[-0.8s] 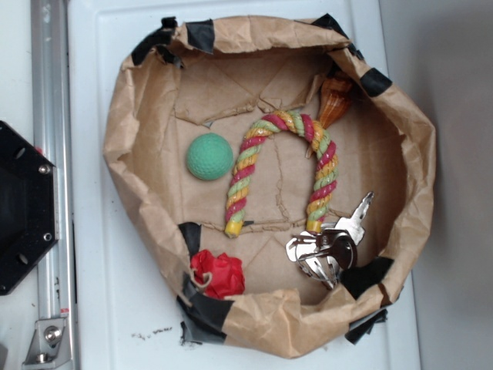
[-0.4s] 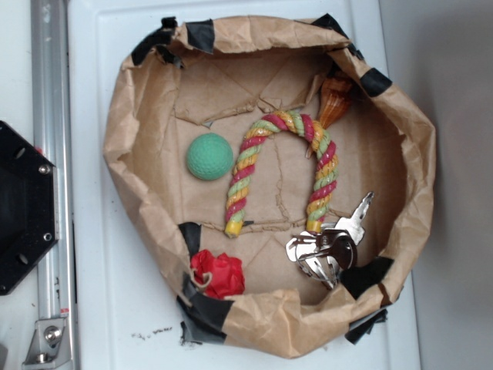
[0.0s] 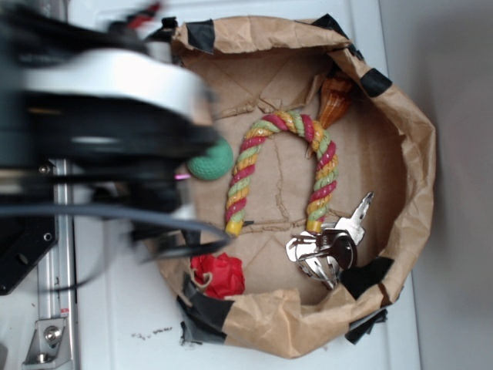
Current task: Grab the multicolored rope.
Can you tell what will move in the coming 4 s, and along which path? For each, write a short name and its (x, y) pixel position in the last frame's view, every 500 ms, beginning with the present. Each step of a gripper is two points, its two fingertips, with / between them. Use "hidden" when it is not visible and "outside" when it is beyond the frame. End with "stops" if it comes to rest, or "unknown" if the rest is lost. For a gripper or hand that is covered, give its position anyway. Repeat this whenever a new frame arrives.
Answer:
multicolored rope: (282, 166) (282, 166) (282, 166) (282, 166) (280, 166) (278, 166) (278, 163) (278, 148) (273, 170)
green ball: (209, 156) hidden hidden (208, 156) (207, 156) (205, 156) (206, 154) (193, 150) (189, 144)
black robot gripper: (158, 204)/(166, 116) (248, 211)/(263, 125) (297, 217)/(317, 133) (281, 173)/(296, 89) (276, 162)/(292, 86) (271, 150)/(288, 82) (281, 135)/(289, 98) (283, 115)/(286, 92) (271, 125)/(272, 97)

